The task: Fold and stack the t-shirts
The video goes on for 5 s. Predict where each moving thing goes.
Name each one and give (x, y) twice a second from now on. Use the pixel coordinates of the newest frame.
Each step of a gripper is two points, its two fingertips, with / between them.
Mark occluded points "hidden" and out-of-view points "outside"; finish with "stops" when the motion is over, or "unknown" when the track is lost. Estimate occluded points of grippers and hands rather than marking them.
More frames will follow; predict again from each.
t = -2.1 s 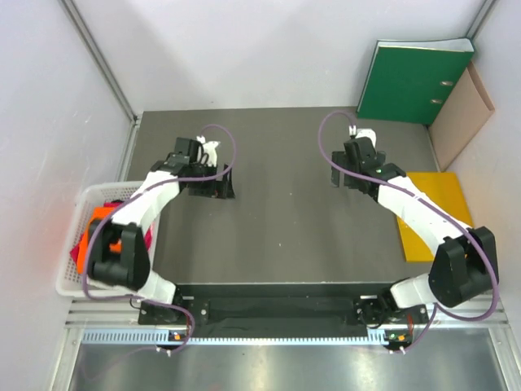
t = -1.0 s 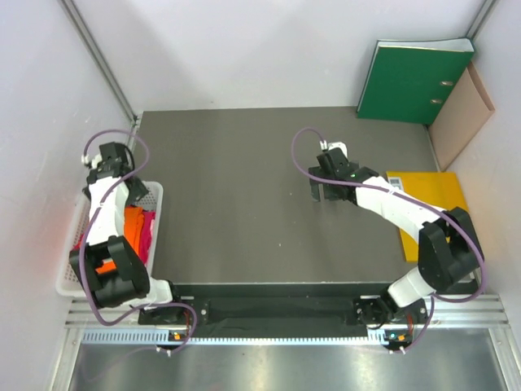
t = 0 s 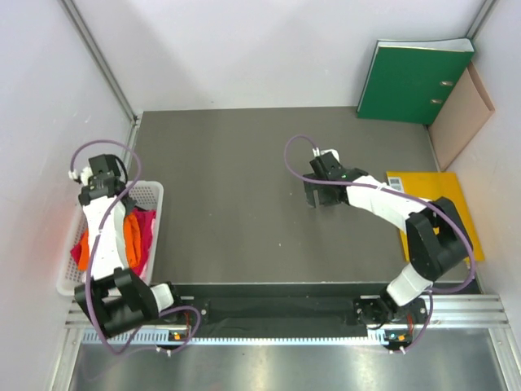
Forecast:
orange t-shirt: (109, 238) (160, 187) (251, 179) (253, 202) (250, 207) (249, 207) (251, 204) (259, 199) stops
robot's left gripper: (123, 216)/(123, 216) (153, 172)/(153, 172) (245, 160)/(245, 159) (227, 208)/(245, 196) (222, 203)/(241, 192) (225, 195)/(225, 195) (213, 196)/(213, 196) (194, 217)/(207, 207) (186, 231)/(208, 216) stops
robot's right gripper: (315, 202)/(342, 198) (312, 205)/(338, 199) (318, 196)/(346, 194) (312, 187)/(340, 184) (264, 201)/(287, 193) (264, 212)/(287, 204) (284, 217)/(284, 217) (316, 194)/(316, 194) (318, 189)/(330, 187) (335, 205)/(346, 206) (321, 198)/(332, 201)

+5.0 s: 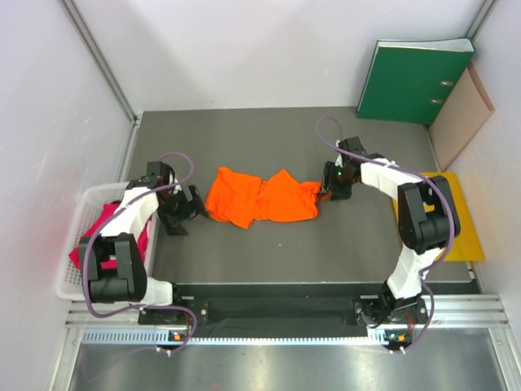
orange t-shirt: (262, 199) (263, 197) (290, 185) (377, 148) (353, 155) (253, 162) (306, 195) (322, 204) (321, 203) (319, 203) (306, 199)
robot's left gripper: (188, 233)/(210, 218) (189, 233)/(211, 219) (191, 233)/(213, 219) (197, 225)/(220, 213) (194, 219)/(217, 207) (190, 208)/(213, 196) (191, 209)/(214, 197) (230, 210)/(252, 203) (250, 219)/(250, 219) (250, 169)/(250, 169) (242, 163)/(242, 163)
robot's right gripper: (320, 196)/(330, 199) (314, 187)/(314, 187) (333, 153)/(333, 153) (419, 99)/(419, 99) (327, 87)/(327, 87) (268, 104)/(268, 104) (379, 154)/(380, 154) (377, 168)/(409, 175) (378, 165)/(410, 172) (366, 175)/(397, 181) (344, 190)/(372, 193)

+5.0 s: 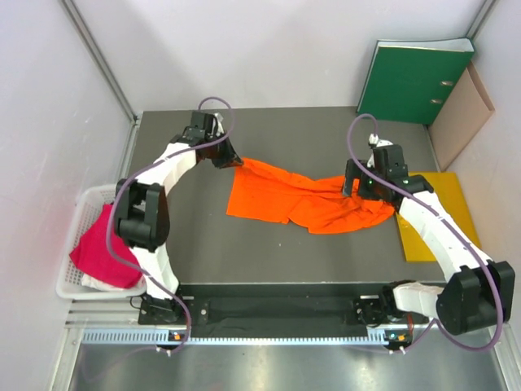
orange t-shirt: (306, 199) (301, 195) (301, 195) (301, 195) (301, 195) (301, 195) (298, 194) (296, 195) (298, 194) (302, 191) (285, 175)
robot's left gripper: (242, 163)/(242, 163) (229, 146)/(246, 133) (234, 187)/(251, 176) (239, 189)/(253, 180) (248, 185)/(257, 178) (252, 171)/(252, 171) (222, 149)/(222, 149) (221, 151)/(221, 151) (221, 156)/(221, 156) (215, 151)/(215, 151) (184, 113)/(184, 113)
robot's right gripper: (344, 190)/(372, 193) (338, 202)/(364, 206) (335, 204)/(361, 208) (333, 205)/(359, 209) (332, 205)/(359, 209) (335, 205)/(362, 209) (349, 204)/(373, 214) (344, 199)/(360, 205) (349, 193)/(349, 193) (361, 150)/(361, 150) (399, 129)/(399, 129)

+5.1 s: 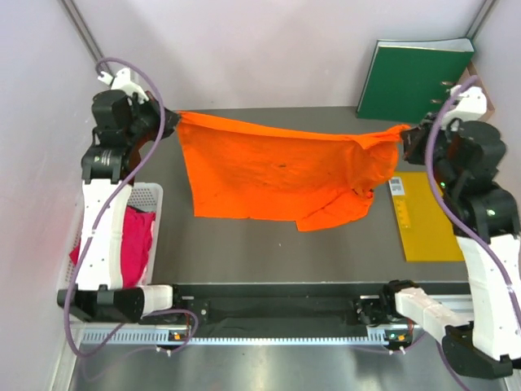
orange t-shirt: (282, 172) (312, 185) (279, 207) (274, 203) (267, 186) (265, 181) (280, 181) (294, 190) (270, 198) (256, 199) (252, 194)
robot's left gripper: (178, 115)/(178, 115) (130, 124)/(130, 124) (177, 125)/(177, 125) (203, 145)/(203, 145) (191, 124)/(191, 124) (189, 131)/(189, 131) (161, 109)/(161, 109) (132, 124)/(132, 124) (179, 135)/(179, 135) (179, 129)/(179, 129) (178, 147)/(178, 147)
robot's right gripper: (406, 131)/(406, 131) (496, 166)/(496, 166) (406, 137)/(406, 137) (341, 121)/(341, 121) (338, 114)/(338, 114) (337, 114)/(337, 114) (363, 95)/(363, 95) (440, 133)/(440, 133) (337, 120)/(337, 120) (314, 121)/(314, 121) (317, 119)/(317, 119)

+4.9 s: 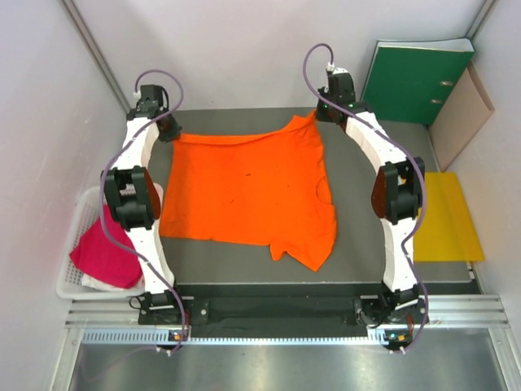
orange t-shirt: (252, 191) (252, 203) (252, 205) stops
robot's left gripper: (178, 137)/(178, 137) (172, 162)/(172, 162) (174, 175)/(174, 175) (171, 185)/(178, 180) (163, 187)/(185, 173) (170, 181)/(192, 168) (223, 172)/(246, 165) (264, 186)/(286, 182) stops
robot's right gripper: (317, 115)/(317, 115) (314, 148)/(314, 148) (317, 178)/(317, 178) (312, 206)/(312, 206) (312, 216)/(312, 216) (302, 218)/(328, 213) (332, 196)/(357, 199) (319, 189)/(328, 191) (300, 193)/(301, 192) (306, 197)/(322, 196) (304, 188)/(317, 190)

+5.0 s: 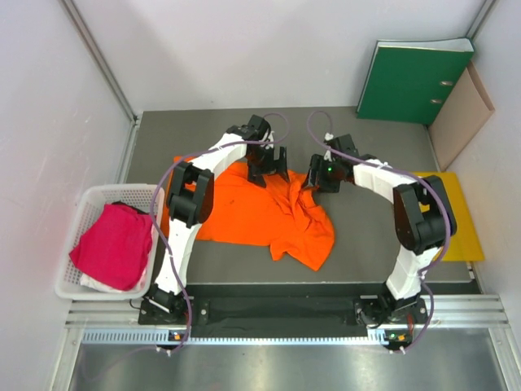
orange t-shirt: (249, 208) (250, 208) (250, 208) (254, 202) (256, 200) (256, 200) (257, 199) (262, 190) (270, 175) stops
robot's left gripper: (265, 186)/(288, 182) (265, 187)/(287, 182) (265, 187)/(287, 182) (264, 187)/(286, 183) (251, 188)/(275, 187) (211, 183)/(235, 180) (208, 179)/(208, 179) (214, 170)/(214, 170) (222, 156)/(226, 155) (190, 179)/(215, 169) (178, 208)/(202, 197)
robot's right gripper: (304, 187)/(318, 190) (319, 183)/(329, 192) (314, 184)/(314, 184) (322, 153)/(325, 153) (329, 162)/(352, 166) (307, 174)/(307, 174) (307, 174)/(307, 174) (318, 157)/(318, 157) (336, 153)/(337, 153) (342, 182)/(361, 184) (337, 214)/(356, 219)

